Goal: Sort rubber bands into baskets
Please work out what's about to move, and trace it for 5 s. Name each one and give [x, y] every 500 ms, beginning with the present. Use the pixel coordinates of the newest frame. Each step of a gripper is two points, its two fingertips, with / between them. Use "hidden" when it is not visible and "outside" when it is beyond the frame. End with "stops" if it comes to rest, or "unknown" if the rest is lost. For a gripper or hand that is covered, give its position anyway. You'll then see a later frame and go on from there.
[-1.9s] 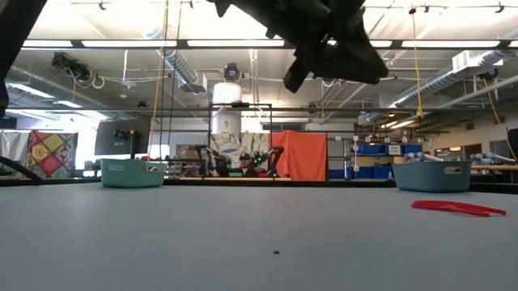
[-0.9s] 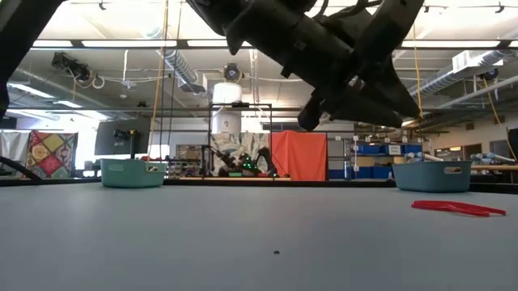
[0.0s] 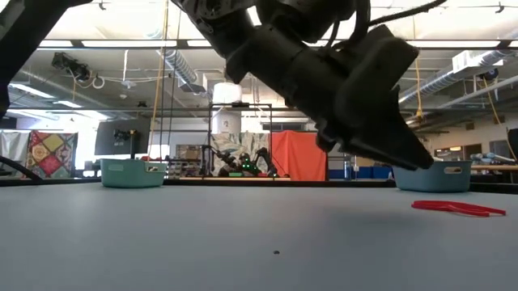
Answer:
red rubber band: [458, 209] [458, 209] [432, 206] hidden hidden hidden hidden hidden hidden hidden hidden
robot's left gripper: [419, 163]/[432, 160] [437, 195]/[447, 197] [424, 213]/[424, 213] outside outside outside [420, 81]/[437, 62] [414, 89]/[431, 72] [420, 83]/[438, 64] [357, 15]/outside outside

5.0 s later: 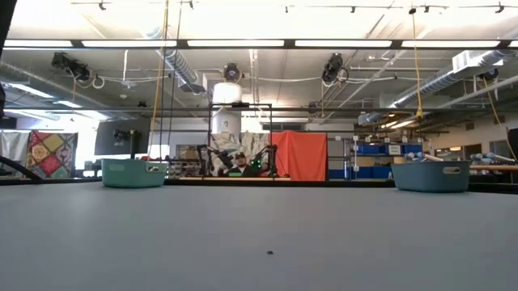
robot's left gripper: outside outside outside outside [155, 27]/[154, 24] [148, 50]/[147, 50] [139, 73]/[138, 73] [136, 66]/[136, 65] [118, 73]/[118, 73] [120, 77]/[120, 76] [123, 63]/[123, 62]
robot's right gripper: outside outside [409, 48]/[413, 65] outside outside outside [382, 33]/[382, 33] [390, 38]/[390, 39] [403, 40]/[403, 40] [412, 43]/[412, 43] [421, 59]/[420, 59]

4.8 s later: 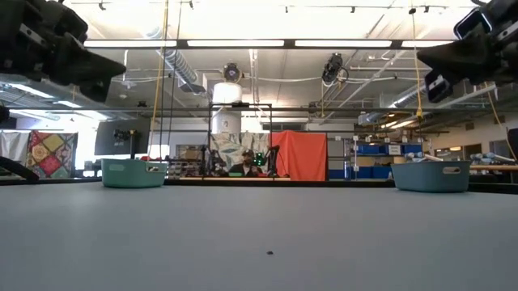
robot's left gripper: [123, 72]/[123, 71] [121, 74]/[121, 74] [130, 75]/[129, 74] [130, 76]/[130, 75] [135, 78]/[135, 78] [136, 73]/[136, 72] stops
robot's right gripper: [419, 54]/[418, 54] [420, 63]/[420, 64] [420, 60]/[420, 61] [413, 68]/[413, 68] [402, 76]/[400, 79] stops

